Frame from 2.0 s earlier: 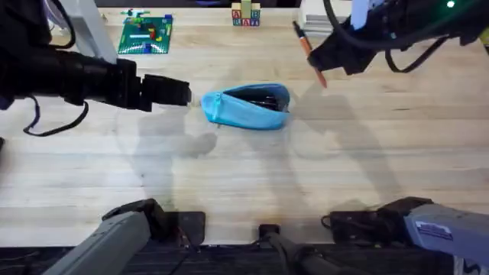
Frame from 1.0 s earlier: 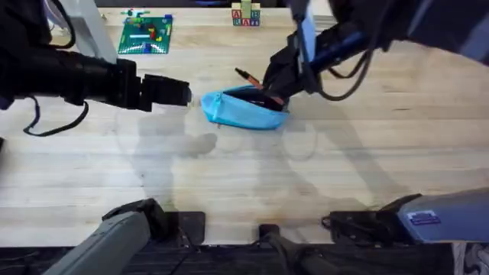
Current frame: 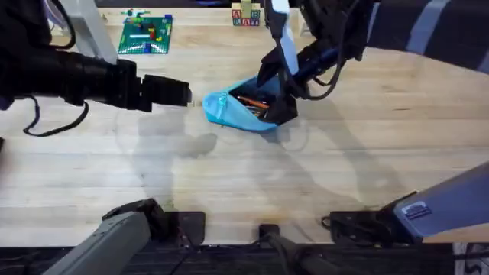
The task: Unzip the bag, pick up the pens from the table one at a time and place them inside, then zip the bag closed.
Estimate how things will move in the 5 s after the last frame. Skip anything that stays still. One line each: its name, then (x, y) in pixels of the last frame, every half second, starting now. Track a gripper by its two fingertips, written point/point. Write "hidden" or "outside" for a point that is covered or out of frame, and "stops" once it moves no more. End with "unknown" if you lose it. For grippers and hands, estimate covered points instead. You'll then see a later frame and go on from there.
robot's left gripper: (157, 91)/(189, 95) (157, 91)/(189, 95) (156, 88)/(188, 92) (151, 77)/(184, 84) (150, 75)/(183, 82) (153, 75)/(180, 86) (152, 68)/(176, 81) (154, 62)/(176, 83) (160, 74)/(176, 98) (163, 69)/(168, 94) (159, 54)/(168, 83)
robot's right gripper: (257, 116)/(256, 87) (253, 107)/(258, 79) (276, 60)/(304, 34) (305, 47)/(347, 28) (310, 65)/(352, 50) (306, 66)/(348, 55) (280, 80)/(329, 68) (259, 87)/(309, 79) (237, 83)/(287, 78) (225, 90)/(272, 89) (222, 88)/(268, 94)

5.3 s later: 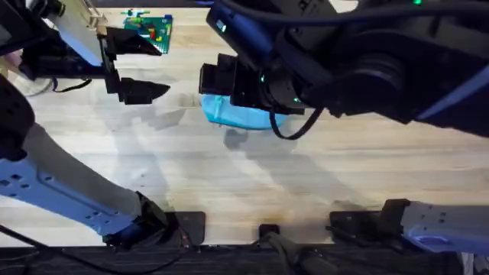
robot's right gripper: (222, 87)/(268, 95) (205, 89)/(253, 99) (190, 90)/(236, 99) (196, 98)/(238, 105) (200, 100)/(238, 108) (197, 93)/(234, 101) (205, 94)/(233, 99) (213, 97)/(230, 99) (221, 96)/(225, 96) (223, 96)/(223, 96) (220, 96)/(220, 96)

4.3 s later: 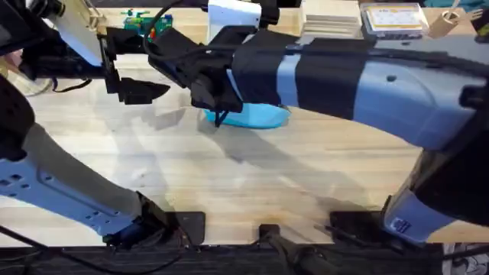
robot's left gripper: (159, 53)/(169, 82) (159, 53)/(169, 82) (163, 49)/(172, 79) (184, 66)/(190, 96) (197, 73)/(202, 105) (209, 73)/(213, 105) (209, 75)/(213, 103) (210, 91)/(211, 96) (211, 94)/(211, 94) stops
robot's right gripper: (223, 96)/(223, 96) (223, 98)/(223, 98) (220, 96)/(220, 96) (220, 96)/(220, 96) (220, 96)/(220, 96) (220, 96)/(221, 96) (221, 96)/(221, 96) (222, 97)/(222, 97) (223, 97)/(223, 97) (231, 93)/(232, 93) (249, 95)/(249, 95)

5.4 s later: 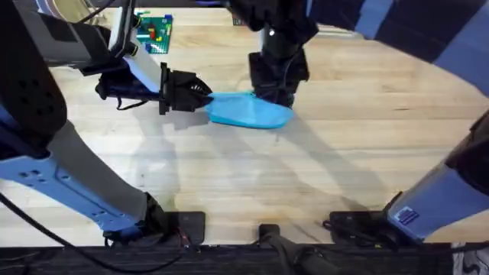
robot's right gripper: (274, 96)/(274, 96) (286, 91)/(286, 91) (292, 79)/(292, 79) (285, 64)/(335, 52) (288, 76)/(333, 54) (294, 81)/(331, 45) (287, 94)/(303, 45) (275, 105)/(274, 57) (258, 103)/(255, 63) (254, 102)/(251, 64) (254, 104)/(253, 69)

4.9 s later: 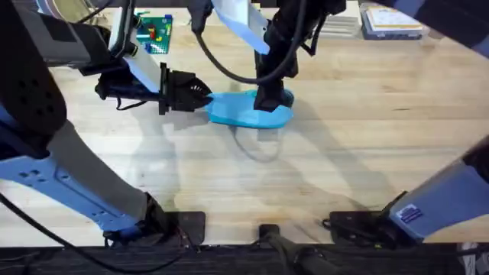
robot's right gripper: (255, 103)/(254, 69) (252, 106)/(253, 75) (252, 107)/(253, 78) (252, 107)/(253, 79) (252, 106)/(253, 78) (251, 106)/(252, 82) (251, 97)/(252, 90) (251, 94)/(251, 93) (259, 87)/(259, 87) (260, 88)/(260, 88) (278, 88)/(279, 88)

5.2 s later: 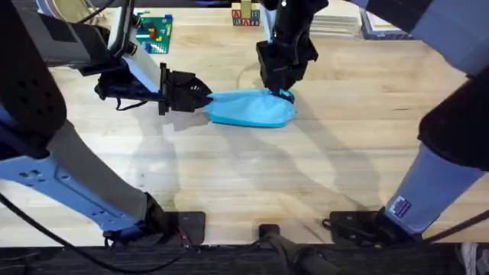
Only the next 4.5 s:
robot's right gripper: (280, 88)/(281, 88) (293, 88)/(293, 88) (299, 95)/(299, 95) (302, 94)/(303, 94) (308, 99)/(309, 99) (311, 106)/(311, 107) (324, 111)/(324, 111) (362, 99)/(363, 99) (343, 84)/(381, 85) (332, 102)/(368, 84)

